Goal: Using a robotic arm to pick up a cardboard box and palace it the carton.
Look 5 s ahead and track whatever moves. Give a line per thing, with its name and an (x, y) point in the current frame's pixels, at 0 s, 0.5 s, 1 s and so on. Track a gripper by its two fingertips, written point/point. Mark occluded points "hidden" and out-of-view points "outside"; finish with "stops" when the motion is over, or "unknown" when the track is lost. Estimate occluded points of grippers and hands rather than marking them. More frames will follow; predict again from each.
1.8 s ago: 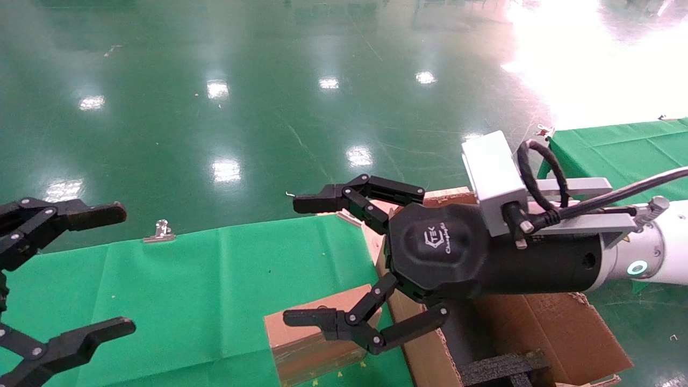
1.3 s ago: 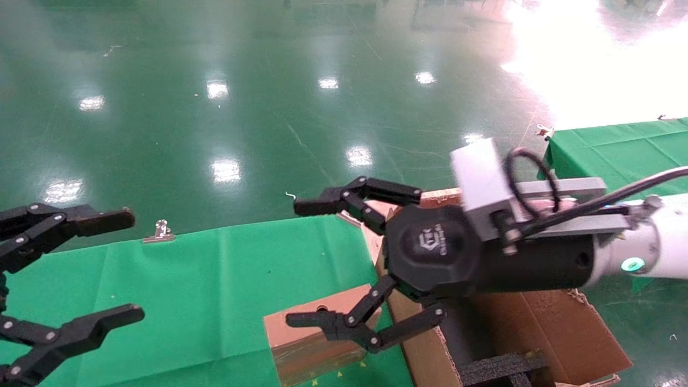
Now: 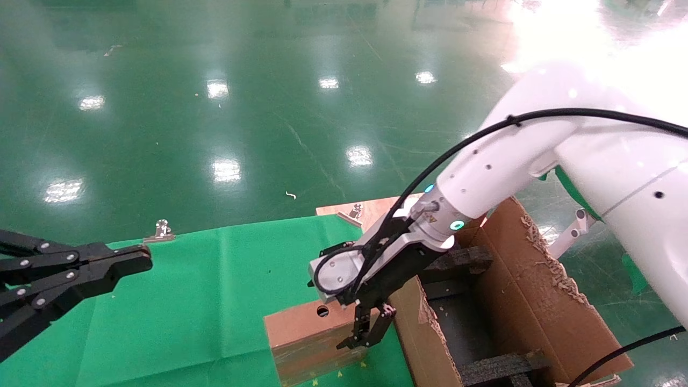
small brown cardboard box: (321, 335) (321, 335) (321, 335) (322, 337) (326, 310) (335, 241) (365, 183) (474, 184) (543, 233) (542, 240) (546, 253)
robot's left gripper: (66, 284)/(66, 277) (66, 284)/(65, 276) (64, 298)/(62, 265) (52, 326)/(48, 246) (38, 345)/(35, 237) stops
robot's right gripper: (332, 342)/(310, 293) (337, 345)/(311, 299) (335, 345)/(310, 300) (330, 342)/(311, 306) (324, 325)/(314, 304) (335, 223)/(327, 202) (370, 166)/(364, 142) (488, 167)/(485, 145) (542, 217)/(540, 196) (541, 218)/(540, 198) (554, 229)/(561, 214)

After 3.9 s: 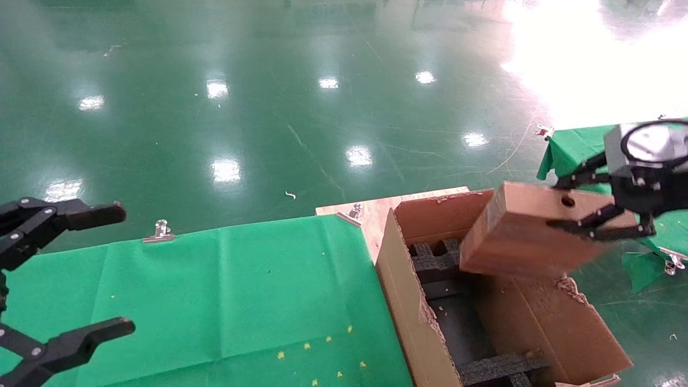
small brown cardboard box: (543, 231) (542, 239) (541, 246) (565, 281) (570, 281) (566, 280) (562, 279) (558, 278) (546, 287) (538, 288) (538, 277)
robot's right gripper: (539, 209)/(538, 189) (540, 221)/(538, 200) (551, 224)/(556, 208) (566, 246)/(580, 237) (570, 248)/(586, 241) (565, 247)/(582, 242) (550, 258)/(566, 254) (558, 245)/(575, 240) (547, 247)/(563, 242) (530, 276)/(544, 271) (532, 254)/(542, 251)

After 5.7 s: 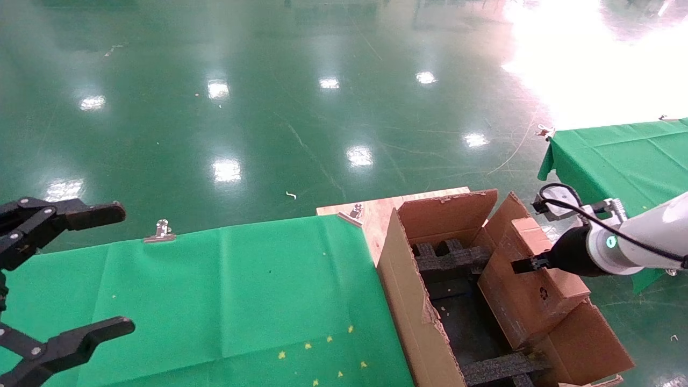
small brown cardboard box: (531, 283) (525, 292) (518, 301) (515, 306) (513, 309) (512, 308) (496, 312) stops
robot's right gripper: (532, 258)/(541, 255) (521, 272)/(530, 270) (513, 290)/(522, 288) (509, 300)/(517, 298) (506, 306)/(514, 304) (505, 303)/(518, 299) (501, 285)/(528, 279) (446, 224)/(482, 217) (402, 196)/(438, 188) (377, 221)/(410, 207) (329, 257)/(358, 231)

